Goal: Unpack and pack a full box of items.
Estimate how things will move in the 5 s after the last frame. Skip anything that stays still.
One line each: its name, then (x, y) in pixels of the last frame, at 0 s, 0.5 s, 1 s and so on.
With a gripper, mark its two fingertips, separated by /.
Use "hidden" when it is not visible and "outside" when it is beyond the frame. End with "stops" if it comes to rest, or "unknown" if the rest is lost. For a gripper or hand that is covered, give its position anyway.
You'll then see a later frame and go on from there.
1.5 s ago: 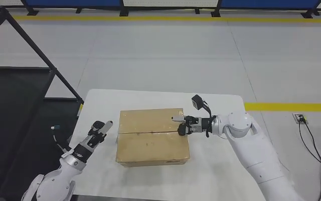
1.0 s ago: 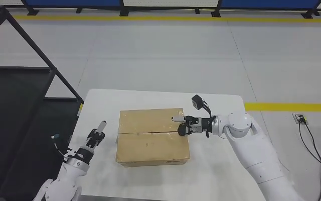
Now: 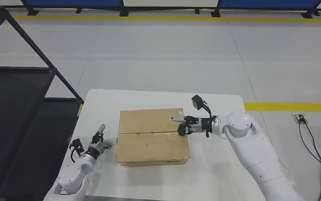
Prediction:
clear tape strip: (112, 143) (94, 138) (76, 133) (63, 132) (88, 126) (111, 125) (121, 125) (129, 122) (136, 120) (140, 122) (140, 127)
left gripper: (104, 125)/(110, 145) (95, 119)/(103, 137) (86, 113)/(96, 129) (84, 109)/(92, 124) (110, 108)/(101, 120) (128, 110)/(116, 122) (139, 111)/(123, 120) (147, 113)/(127, 119) (155, 115)/(131, 118) (160, 119)/(135, 118) (163, 123)/(137, 118)
right gripper: (172, 119)/(180, 130) (172, 119)/(180, 130) (172, 119)/(180, 130) (172, 119)/(180, 130) (172, 119)/(180, 130) (172, 118)/(180, 130) (174, 116)/(180, 129) (178, 117)/(183, 129) stops

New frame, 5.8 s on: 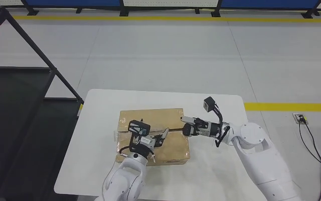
clear tape strip: (140, 134) (142, 134) (144, 134) (145, 134) (147, 135) (150, 135) stops
left gripper: (168, 128)/(142, 119) (157, 128)/(132, 121) (151, 128)/(125, 123) (154, 130)/(127, 124) (162, 131)/(134, 122) (168, 133)/(142, 121) (173, 132)/(147, 118) (175, 125)/(149, 111) (175, 113)/(146, 101) (167, 101)/(136, 93) (152, 94)/(117, 90)
right gripper: (181, 119)/(184, 130) (182, 117)/(186, 129) (183, 116)/(186, 128) (182, 117)/(185, 129) (183, 118)/(186, 130) (188, 118)/(190, 130) (192, 119)/(192, 131) (195, 119)/(194, 131) stops

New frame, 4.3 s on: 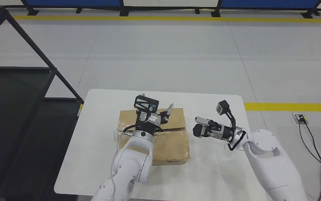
left gripper: (173, 104)/(143, 94) (158, 97)/(124, 91) (152, 93)/(115, 89) (157, 94)/(120, 88) (176, 100)/(143, 90) (153, 105)/(121, 101) (118, 109)/(88, 113) (98, 115)/(72, 124) (100, 123)/(80, 132) (103, 128)/(89, 137) (110, 131)/(100, 139)
right gripper: (196, 119)/(194, 131) (196, 119)/(194, 130) (195, 118)/(194, 130) (194, 117)/(194, 129) (215, 116)/(207, 127) (219, 120)/(211, 130) (217, 126)/(212, 135) (213, 132)/(211, 142) (204, 135)/(205, 146) (197, 135)/(198, 142) (195, 137)/(197, 139)

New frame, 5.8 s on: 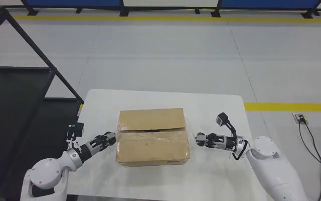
left gripper: (115, 134)/(112, 137) (112, 132)/(109, 134) (109, 130)/(106, 131) (109, 129)/(106, 131) (110, 129)/(107, 131) (111, 129)/(108, 131) (110, 130)/(108, 132) (107, 131)/(105, 132) (103, 123)/(100, 125) (116, 126)/(113, 127) (126, 128)/(123, 129)
right gripper: (196, 138)/(197, 139) (196, 135)/(197, 136) (196, 132)/(197, 133) (195, 130)/(196, 132) (194, 129)/(195, 131) (193, 128)/(195, 130) (193, 128)/(194, 130) stops

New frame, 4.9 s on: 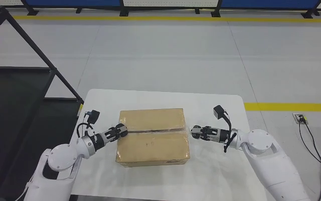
left gripper: (126, 128)/(123, 129) (126, 127)/(124, 129) (127, 127)/(124, 129) (127, 127)/(124, 129) (127, 128)/(124, 129) (127, 127)/(124, 128) (104, 123)/(105, 131) (84, 123)/(88, 137) (79, 133)/(84, 146) (78, 134)/(83, 147) (84, 130)/(87, 143)
right gripper: (191, 130)/(193, 132) (191, 130)/(193, 132) (195, 128)/(197, 133) (194, 129)/(195, 131) (178, 128)/(180, 129) (169, 128)/(170, 130) (158, 129)/(159, 131) (144, 130)/(145, 132) (125, 131)/(127, 133) (113, 132)/(114, 134) (118, 132)/(120, 134)

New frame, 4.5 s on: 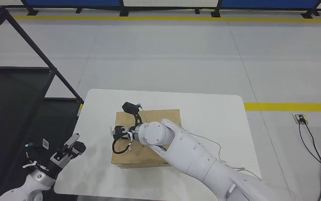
left gripper: (78, 134)/(83, 147) (84, 130)/(87, 143) (88, 128)/(90, 141) (93, 127)/(93, 140) (96, 124)/(96, 137) (107, 118)/(104, 133) (99, 119)/(101, 125) (109, 123)/(110, 127) (113, 125)/(112, 128) (106, 123)/(106, 127) (102, 123)/(102, 127)
right gripper: (113, 132)/(114, 134) (118, 132)/(120, 134) (141, 130)/(143, 132) (164, 128)/(165, 131) (182, 128)/(183, 131) (189, 131)/(190, 134) (188, 131)/(189, 134) (191, 131)/(192, 134) (195, 128)/(196, 131) (200, 122)/(201, 126) (203, 119)/(204, 123)

